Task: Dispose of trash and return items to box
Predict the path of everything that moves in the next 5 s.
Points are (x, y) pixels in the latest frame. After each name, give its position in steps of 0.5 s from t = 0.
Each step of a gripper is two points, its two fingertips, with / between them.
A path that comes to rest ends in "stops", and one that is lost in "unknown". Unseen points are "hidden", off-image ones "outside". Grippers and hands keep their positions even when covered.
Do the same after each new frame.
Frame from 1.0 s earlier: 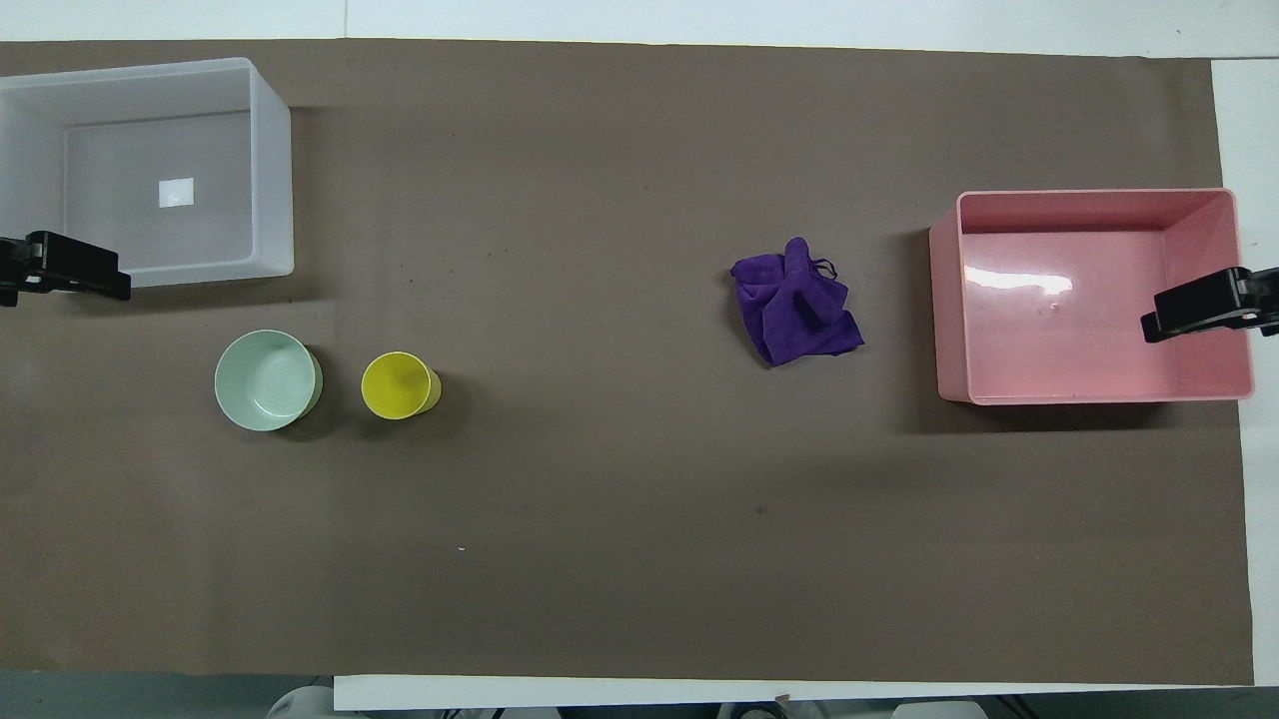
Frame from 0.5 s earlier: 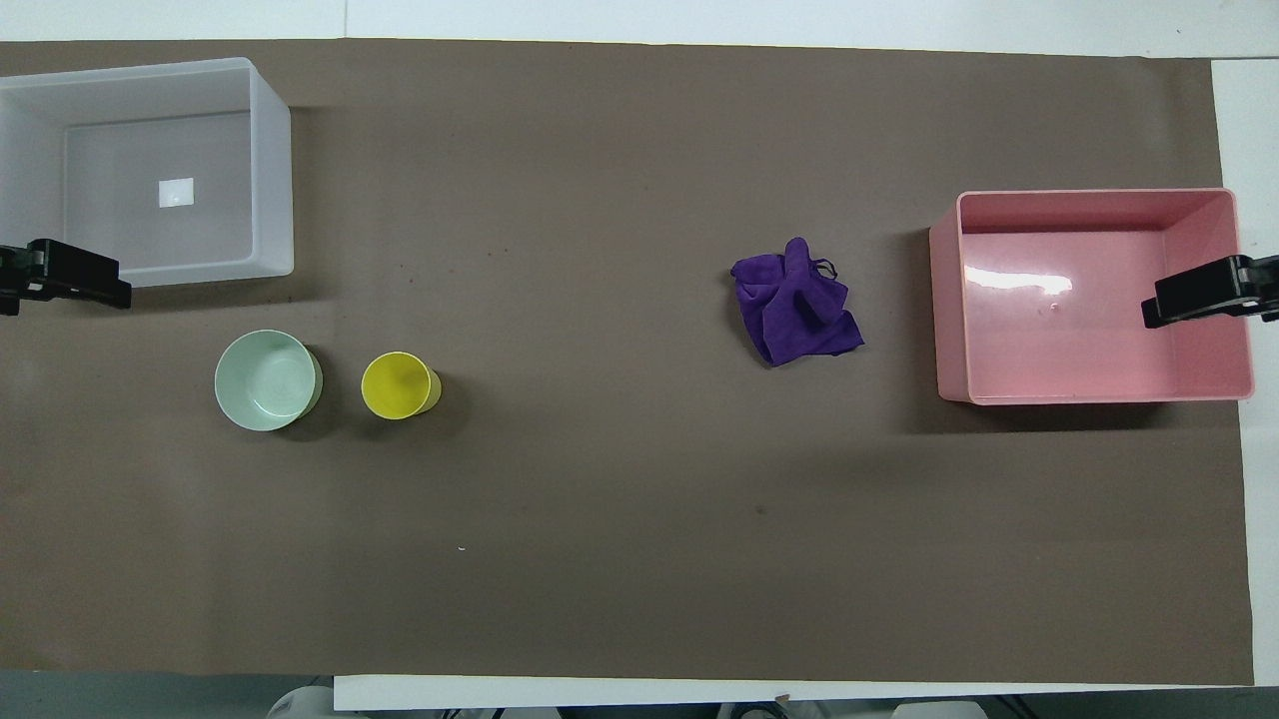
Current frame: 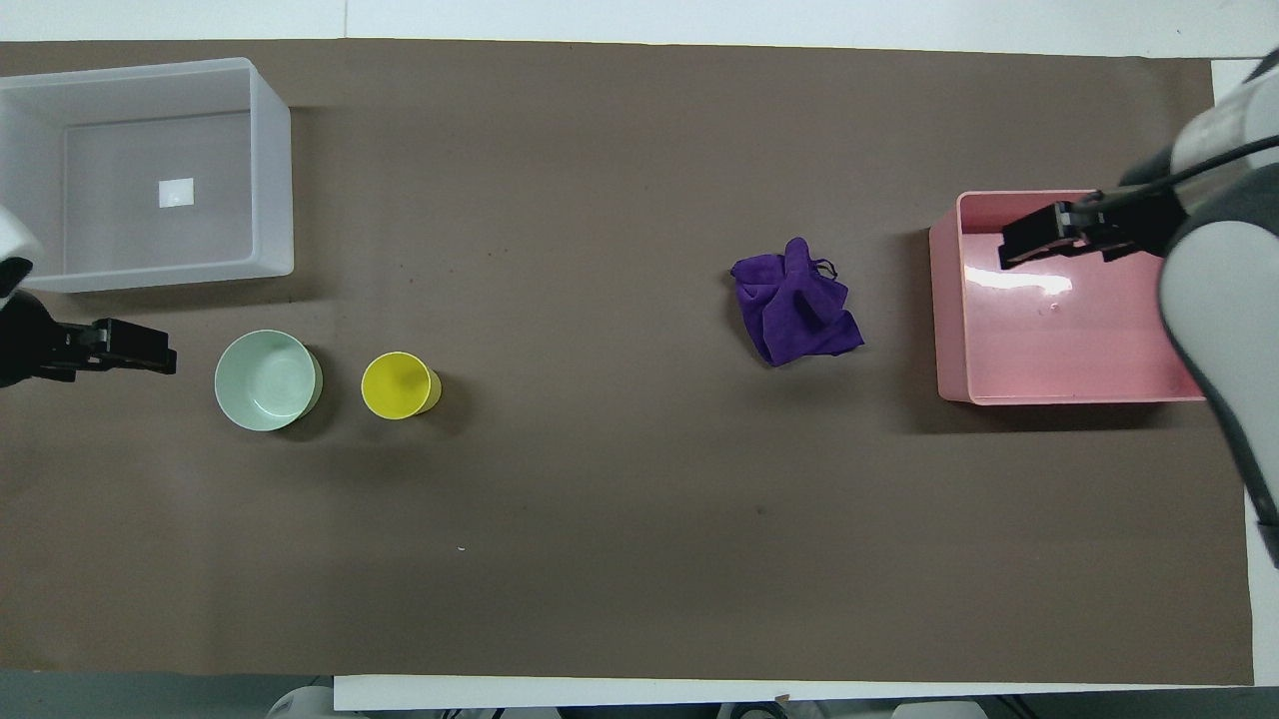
pale green bowl: (268, 379) (268, 379) (269, 379) (268, 380) (264, 381) (189, 278) (164, 178) (202, 184) stops
purple cloth: (795, 306) (795, 306) (795, 306) hidden (813, 300) (869, 288) (1044, 273) (1100, 299) (1067, 314) (1033, 324) (1033, 324)
robot's left gripper: (157, 355)/(61, 362) (239, 422)/(158, 430) (276, 418)/(203, 425) (264, 412)/(234, 415) (236, 398)/(233, 399) (136, 295)/(132, 296) (105, 177)/(101, 178) (159, 197)/(148, 201) (128, 167)/(60, 193) (263, 318)/(183, 335) (377, 376)/(305, 393)
robot's right gripper: (1105, 253)/(1010, 260) (878, 233)/(798, 244) (812, 253)/(743, 269) (803, 290)/(752, 302) (800, 299)/(794, 300) (869, 280)/(862, 281) (1047, 260)/(1039, 260) (1110, 292)/(1103, 291) (1082, 305)/(1068, 304) (1134, 292)/(1058, 289) (1179, 274)/(1081, 279)

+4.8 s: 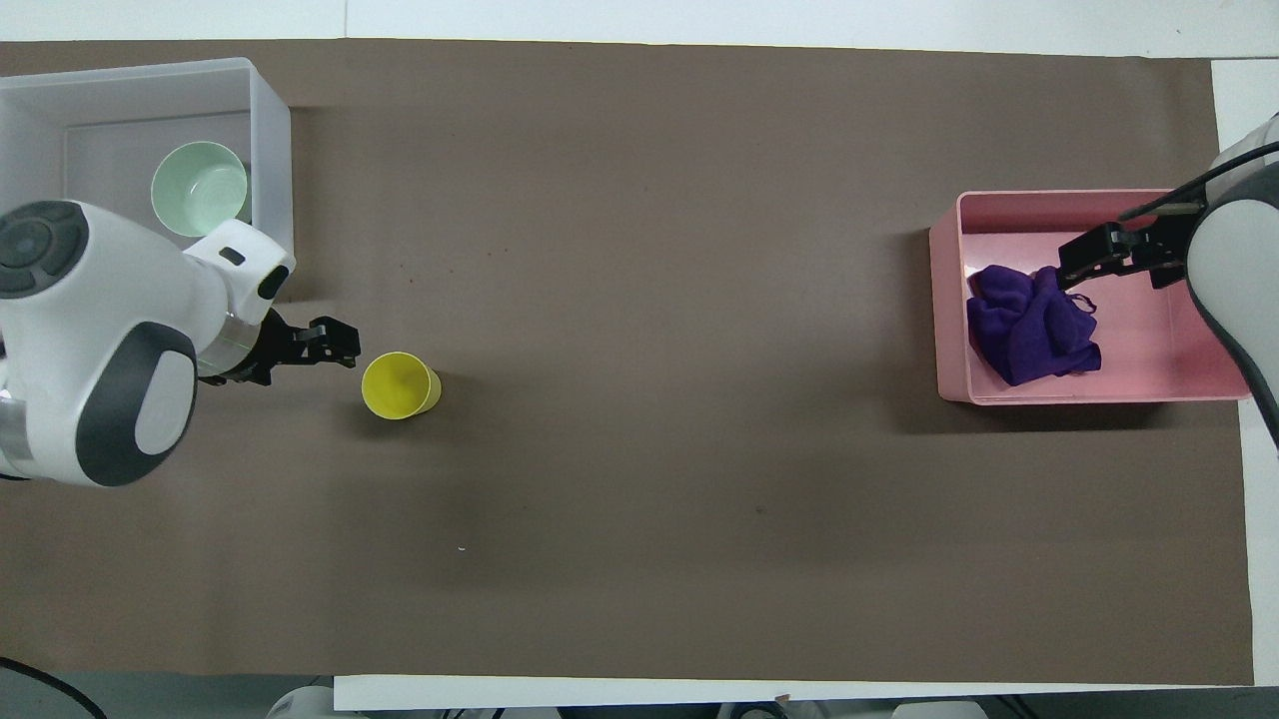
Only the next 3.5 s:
yellow cup: (400, 385) (400, 385) (388, 368) (238, 231) (202, 210) (181, 197) stops
robot's left gripper: (348, 358)/(271, 375) (385, 389)/(340, 400) (359, 373)/(356, 374) (204, 247)/(200, 249) (125, 195)/(122, 197) (151, 215)/(147, 218) (177, 186)/(134, 217) (115, 239)/(23, 273)
robot's right gripper: (1154, 277)/(1064, 280) (1208, 280)/(1105, 285) (1231, 292)/(1122, 298) (1221, 294)/(1112, 301) (1201, 295)/(1091, 300) (1188, 305)/(1078, 308) (1176, 311)/(1068, 312) (1156, 298)/(1053, 298)

